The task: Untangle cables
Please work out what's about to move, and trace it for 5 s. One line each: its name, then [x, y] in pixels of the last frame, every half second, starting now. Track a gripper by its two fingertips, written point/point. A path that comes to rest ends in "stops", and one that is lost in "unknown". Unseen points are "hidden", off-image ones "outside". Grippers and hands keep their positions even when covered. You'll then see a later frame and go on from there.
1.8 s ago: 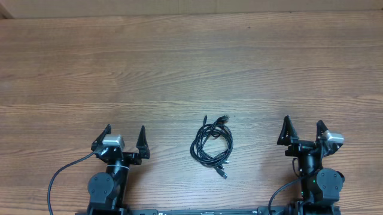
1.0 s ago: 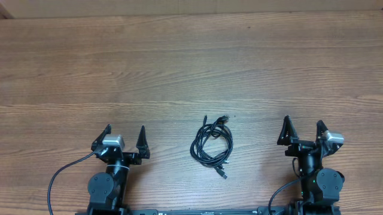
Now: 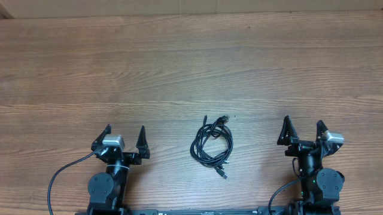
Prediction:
robot's left gripper: [109, 126]/[140, 126] [109, 126]/[140, 126] [109, 126]/[140, 126] [109, 126]/[140, 126] [109, 126]/[140, 126] [109, 126]/[140, 126] [109, 126]/[140, 126] [110, 131]/[141, 131] [105, 130]/[138, 131] [105, 120]/[139, 121] [109, 113]/[141, 113]

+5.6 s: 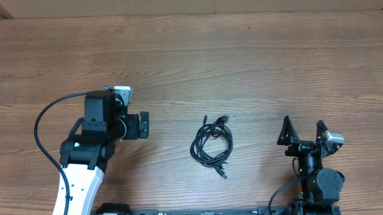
robot's left gripper: [114, 113]/[145, 113] [114, 111]/[145, 111] [123, 109]/[154, 112] [160, 120]/[185, 131] [168, 129]/[194, 139] [173, 135]/[200, 142] [173, 141]/[201, 145] [176, 145]/[204, 146] [178, 146]/[204, 142] [179, 146]/[203, 141] [187, 144]/[196, 143]

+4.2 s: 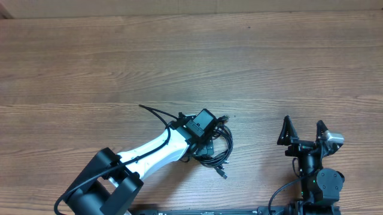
black cable bundle: [212, 144] [212, 144] [211, 144] [212, 145] [213, 145] [213, 143] [214, 141] [214, 133] [215, 124] [216, 120] [219, 123]
robot's left gripper: [178, 146]/[205, 142] [184, 145]/[198, 142] [189, 144]/[194, 143] [189, 142]/[194, 141] [189, 143]/[195, 142] [190, 141]/[197, 140] [195, 139]/[195, 139] [206, 133]/[206, 133] [211, 119]/[211, 119] [210, 114]/[210, 114] [209, 115]/[209, 115]

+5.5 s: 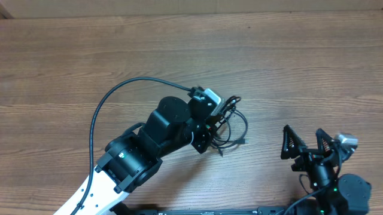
black cable bundle: [227, 124] [236, 124] [245, 124] [250, 127] [253, 131] [252, 132] [251, 130] [253, 137] [251, 130] [243, 114] [244, 102]
robot's left gripper: [219, 114]/[219, 114] [237, 111]/[237, 111] [239, 112]/[239, 112] [247, 121]/[247, 121] [250, 124]/[250, 124] [251, 125]/[251, 126] [251, 125]/[251, 125] [250, 124]/[251, 125] [245, 114]/[245, 115] [234, 96]/[235, 96] [237, 87]/[237, 87]
robot's right gripper: [286, 127]/[315, 129] [271, 121]/[297, 125] [265, 125]/[291, 122] [266, 124]/[287, 119] [267, 123]/[286, 119] [263, 124]/[280, 119] [264, 127]/[269, 125] [266, 127]/[266, 127] [262, 126]/[277, 124] [259, 133]/[274, 134] [260, 124]/[272, 128]

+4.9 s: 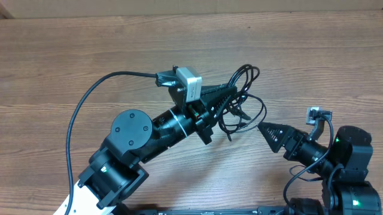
black cable bundle: [242, 102] [256, 100] [257, 101] [258, 103] [258, 105] [254, 110] [250, 115] [247, 121] stops
robot's left gripper: [235, 89]/[235, 89] [255, 86]/[255, 86] [261, 90]/[261, 90] [263, 93]/[263, 93] [260, 100]/[260, 101] [246, 105]/[258, 119] [206, 90]/[224, 103] [210, 95]/[226, 104] [231, 93]/[245, 98] [236, 96]/[245, 99] [238, 96]/[245, 99]
robot's right gripper: [260, 125]/[272, 129] [256, 115]/[266, 122] [253, 103]/[261, 109] [254, 104]/[258, 107] [255, 106]/[255, 106] [256, 106]/[256, 106] [254, 106]/[254, 106] [251, 112]/[251, 112] [251, 114]/[251, 114] stops

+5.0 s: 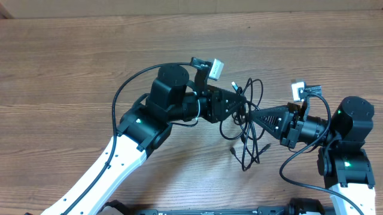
black cable bundle: [247, 122] [249, 124] [249, 127] [249, 130] [248, 128] [248, 126] [247, 127] [249, 126] [249, 122] [237, 110] [223, 109]
robot's left gripper: [238, 96]/[245, 99] [240, 99]/[251, 103] [241, 98]/[252, 102] [241, 96]/[250, 98] [229, 94]/[239, 90] [229, 106]/[246, 94] [231, 107]/[243, 93] [235, 104]/[243, 95] [241, 100]/[241, 100] [237, 84]/[237, 84] [229, 96]/[229, 96]
robot's right gripper: [250, 115]/[250, 115] [250, 115]/[250, 115] [250, 119]/[250, 119] [250, 121]/[250, 121] [250, 120]/[250, 120] [251, 118]/[251, 118] [252, 118]/[252, 118] [252, 119]/[252, 119] [252, 120]/[252, 120] [253, 135]/[250, 109] [252, 124]/[249, 104]

